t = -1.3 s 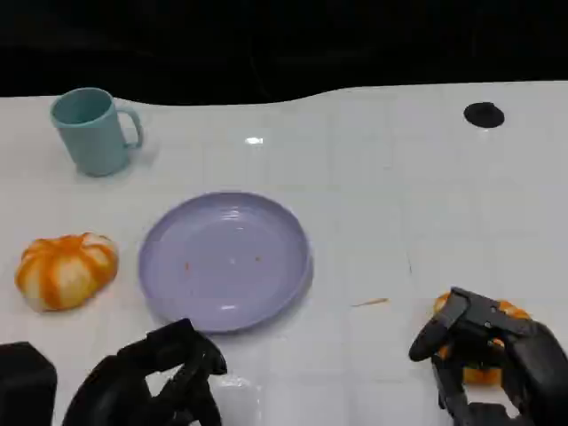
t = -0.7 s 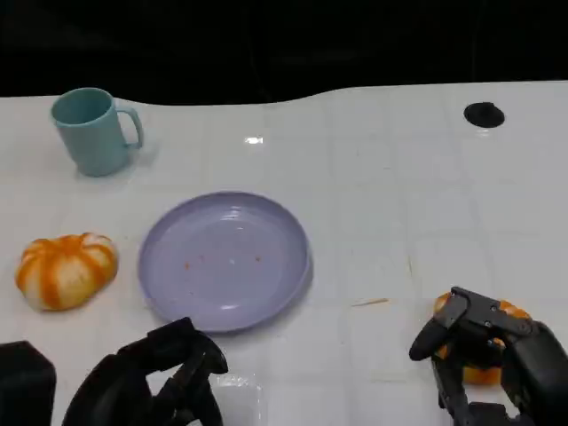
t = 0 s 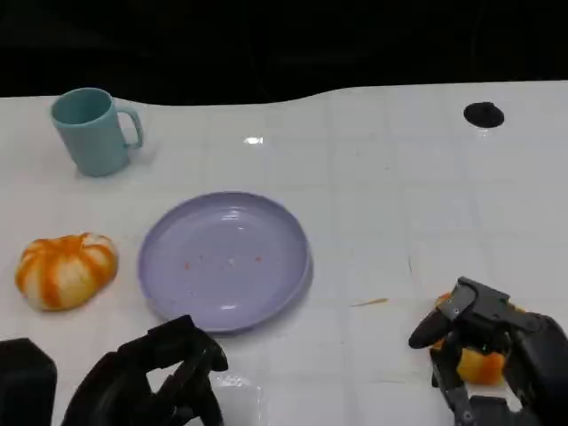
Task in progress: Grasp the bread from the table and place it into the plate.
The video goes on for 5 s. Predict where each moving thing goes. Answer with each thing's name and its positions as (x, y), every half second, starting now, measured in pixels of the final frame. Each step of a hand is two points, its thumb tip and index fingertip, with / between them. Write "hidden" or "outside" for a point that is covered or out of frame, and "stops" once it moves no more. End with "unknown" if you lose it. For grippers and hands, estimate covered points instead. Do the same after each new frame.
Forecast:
orange striped bread roll: (480, 340) (480, 340) (480, 340) (480, 340) (480, 340) (478, 339) (466, 322) (453, 305) (440, 288) (377, 261) (313, 244)
left robot hand: (203, 347)/(224, 367) (203, 347)/(224, 367) (203, 347)/(224, 367) (204, 348)/(225, 367) (209, 350)/(229, 368) (210, 350)/(232, 368) (211, 349)/(232, 367) (211, 348)/(232, 367) (211, 348)/(233, 366) (211, 351)/(233, 370) (214, 353)/(236, 371)
right robot hand: (436, 350)/(413, 343) (455, 371)/(421, 322) (473, 393)/(430, 301) (486, 405)/(435, 296) (487, 391)/(439, 292) (487, 382)/(451, 305) (469, 364)/(441, 295) (451, 347)/(431, 284) (433, 329)/(421, 273) (374, 304)/(362, 247) (312, 286)/(298, 230)

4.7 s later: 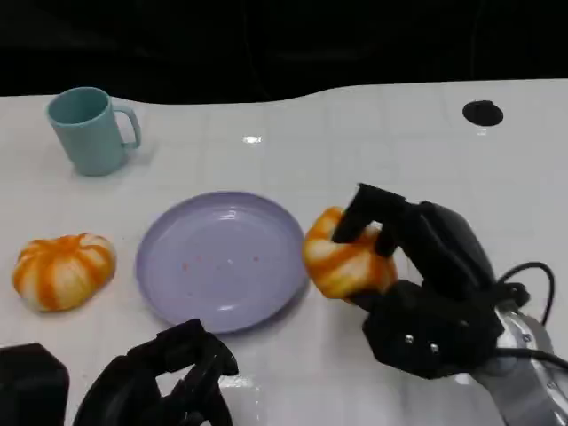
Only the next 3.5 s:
orange striped bread roll: (350, 254) (289, 238) (237, 248) (217, 287) stops
right robot hand: (350, 297)/(335, 239) (288, 278)/(273, 225) (240, 278)/(219, 217) (233, 274)/(217, 202) (277, 299)/(253, 224) (320, 323)/(290, 246) (401, 345)/(373, 320) (447, 365)/(422, 367)

